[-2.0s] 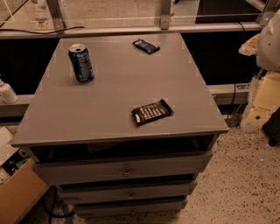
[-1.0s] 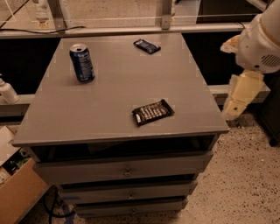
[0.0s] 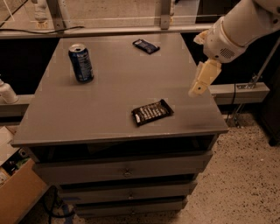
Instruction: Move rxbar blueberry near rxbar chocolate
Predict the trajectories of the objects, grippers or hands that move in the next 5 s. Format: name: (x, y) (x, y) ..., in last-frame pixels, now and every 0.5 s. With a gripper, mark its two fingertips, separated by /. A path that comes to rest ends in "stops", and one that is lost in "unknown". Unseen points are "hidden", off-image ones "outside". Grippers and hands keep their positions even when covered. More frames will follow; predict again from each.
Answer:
robot gripper: (191, 95)/(195, 40) (183, 91)/(194, 39) (175, 87)/(193, 39) (160, 74)/(185, 35) (151, 66)/(176, 32) (144, 62)/(169, 31) (139, 60)/(164, 33) (133, 55)/(158, 32) (133, 52)/(156, 32) (134, 52)/(156, 34) (134, 56)/(156, 38)

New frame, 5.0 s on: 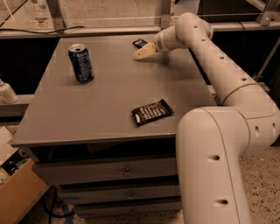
blue blueberry rxbar: (146, 46) (146, 46) (143, 47) (138, 49) (138, 49) (138, 49) (138, 49) (146, 42) (152, 43) (156, 49) (160, 54)
robot gripper: (134, 56)/(156, 38) (133, 56)/(155, 37) (135, 54)/(149, 42) (136, 53)/(142, 47) (136, 53)/(140, 47) (136, 53)/(140, 47) (136, 53)/(140, 47) (144, 44)/(148, 39) (147, 44)/(155, 34) (146, 48)/(162, 31) (146, 53)/(170, 28)

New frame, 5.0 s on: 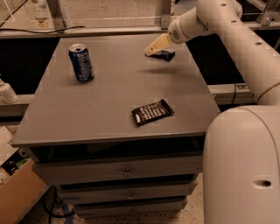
blue blueberry rxbar: (160, 54) (160, 54) (160, 54) (158, 54) (153, 55) (154, 54) (158, 51) (166, 52) (164, 52) (164, 56) (167, 57)
robot gripper: (146, 53)/(170, 28) (145, 58)/(168, 33) (145, 61)/(167, 39) (147, 62)/(164, 44) (150, 61)/(157, 52) (154, 57)/(157, 52) (157, 52)/(159, 49) (166, 51)/(168, 48) (165, 51)/(167, 48) (166, 54)/(167, 50) (169, 56)/(170, 52)

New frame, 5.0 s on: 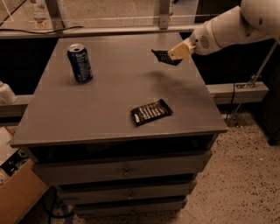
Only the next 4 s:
blue blueberry rxbar: (167, 57) (180, 68) (186, 84) (184, 95) (182, 98) (180, 102) (180, 106) stops
robot gripper: (169, 56)/(170, 52) (182, 67)/(183, 63) (188, 82)/(189, 77) (186, 94)/(187, 90) (184, 100)/(185, 96) (181, 105)/(187, 96) (174, 111)/(197, 89) (177, 104)/(208, 75) (184, 86)/(209, 59)

